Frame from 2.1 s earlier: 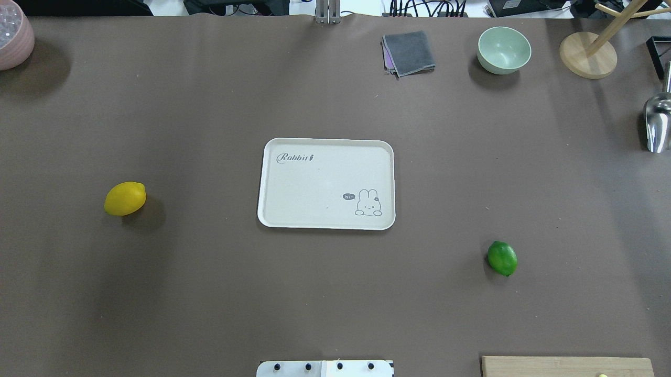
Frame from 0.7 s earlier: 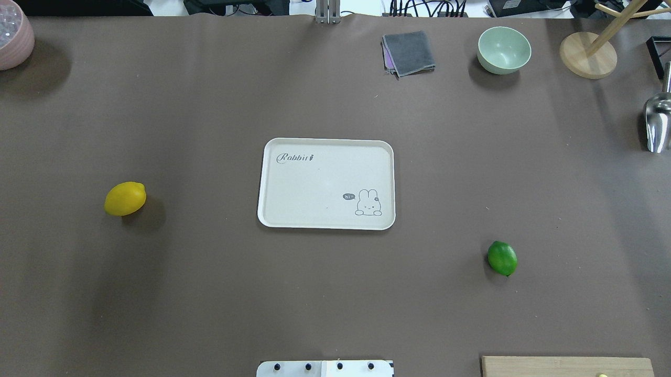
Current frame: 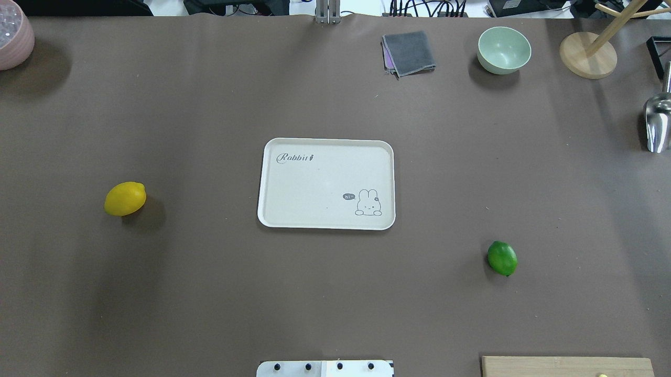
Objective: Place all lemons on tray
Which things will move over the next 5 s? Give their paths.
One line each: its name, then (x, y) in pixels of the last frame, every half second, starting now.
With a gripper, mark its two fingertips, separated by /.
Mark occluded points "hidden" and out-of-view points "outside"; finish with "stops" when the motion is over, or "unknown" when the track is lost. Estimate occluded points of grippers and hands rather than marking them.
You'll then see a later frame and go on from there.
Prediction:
green lemon: (502, 258) (502, 258) (502, 258) (502, 258) (502, 258) (502, 258) (502, 258) (502, 258) (502, 258) (500, 257) (497, 229)
robot's left gripper: outside outside outside outside outside outside outside outside outside outside outside/(21, 105)
robot's right gripper: outside outside outside outside (568, 133)/(605, 135) (511, 176)/(548, 179) (481, 221)/(518, 221) (488, 248)/(526, 246) (484, 263)/(521, 260) (487, 260)/(512, 257) (485, 231)/(506, 231)

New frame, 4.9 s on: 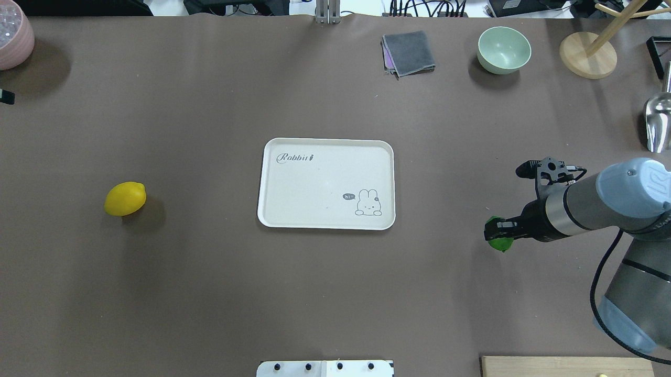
yellow lemon: (125, 199) (125, 199) (125, 199) (125, 199) (125, 199) (126, 197) (155, 189) (191, 178) (225, 166) (259, 155) (286, 157)
green lemon: (499, 234) (485, 206) (469, 190) (452, 177) (439, 170) (427, 164) (415, 157) (402, 149) (387, 159) (372, 170) (360, 174)
robot's left gripper: outside/(14, 101) (37, 129)/(70, 136) (76, 149)/(103, 165) (109, 167)/(131, 191) (119, 176)/(139, 201) (119, 181)/(138, 206) (134, 194)/(148, 211) (186, 177)/(203, 187) (234, 147)/(257, 151) (259, 141)/(283, 144) (279, 153)/(304, 157)
robot's right gripper: (486, 236)/(507, 236) (471, 208)/(493, 209) (455, 191)/(477, 192) (440, 180)/(462, 181) (425, 172)/(447, 173) (414, 166)/(435, 167) (406, 161)/(428, 162) (390, 152)/(412, 153) (368, 152)/(390, 153) (355, 175)/(376, 175) (345, 174)/(375, 173)

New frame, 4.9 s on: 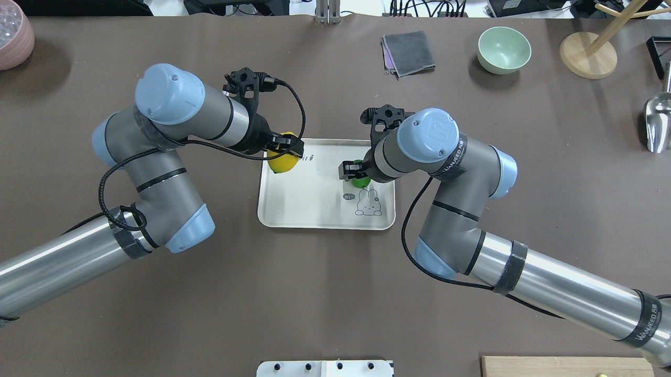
yellow lemon: (284, 153) (297, 178) (300, 185) (302, 191) stops
robot's left gripper: (276, 149)/(301, 153) (291, 177)/(316, 181) (291, 184)/(319, 189) (262, 137)/(298, 140) (194, 88)/(229, 96) (107, 75)/(142, 85) outside/(29, 72) outside outside outside outside
robot's right gripper: (348, 177)/(374, 176) (350, 142)/(387, 143) (375, 114)/(411, 118) (430, 113)/(466, 112) (502, 109)/(537, 102) (565, 92)/(602, 85) outside outside outside outside outside

